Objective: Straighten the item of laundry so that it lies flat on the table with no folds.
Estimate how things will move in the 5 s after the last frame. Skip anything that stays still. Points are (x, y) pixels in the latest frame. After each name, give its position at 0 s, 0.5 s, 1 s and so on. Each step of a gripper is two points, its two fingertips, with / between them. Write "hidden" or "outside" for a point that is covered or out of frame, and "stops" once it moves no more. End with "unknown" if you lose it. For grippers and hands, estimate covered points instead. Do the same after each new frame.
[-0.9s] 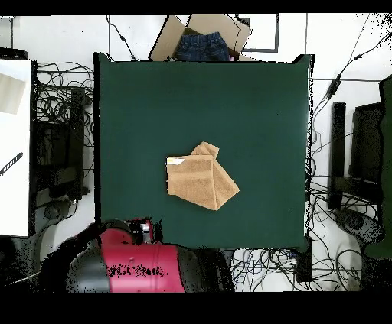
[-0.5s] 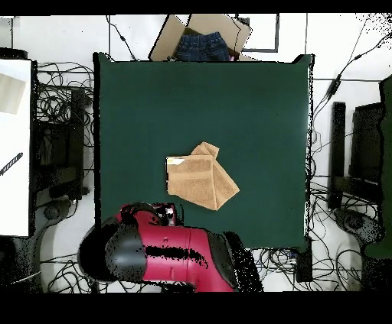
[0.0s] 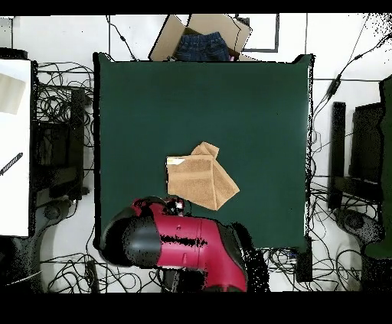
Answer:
gripper: (163, 199)/(177, 199) (174, 192)/(188, 192) (176, 196)/(189, 195) (174, 199)/(186, 197) (173, 202)/(186, 200) (174, 198)/(186, 196) (176, 189)/(188, 187) (182, 181)/(194, 180) (186, 179)/(198, 178) (193, 184)/(205, 184) (193, 189)/(206, 189)

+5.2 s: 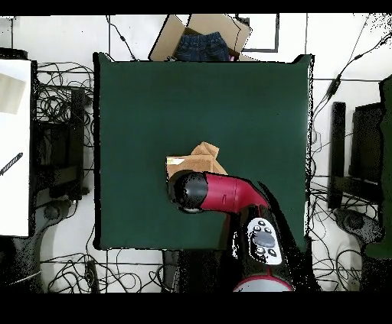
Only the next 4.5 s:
gripper: (191, 188)/(203, 188) (188, 189)/(201, 189) (192, 181)/(205, 181) (208, 162)/(220, 164) (209, 158)/(221, 159) (201, 156)/(214, 157) (203, 156)/(215, 157) (200, 165)/(212, 165) (196, 166)/(207, 165) (194, 165)/(205, 163)

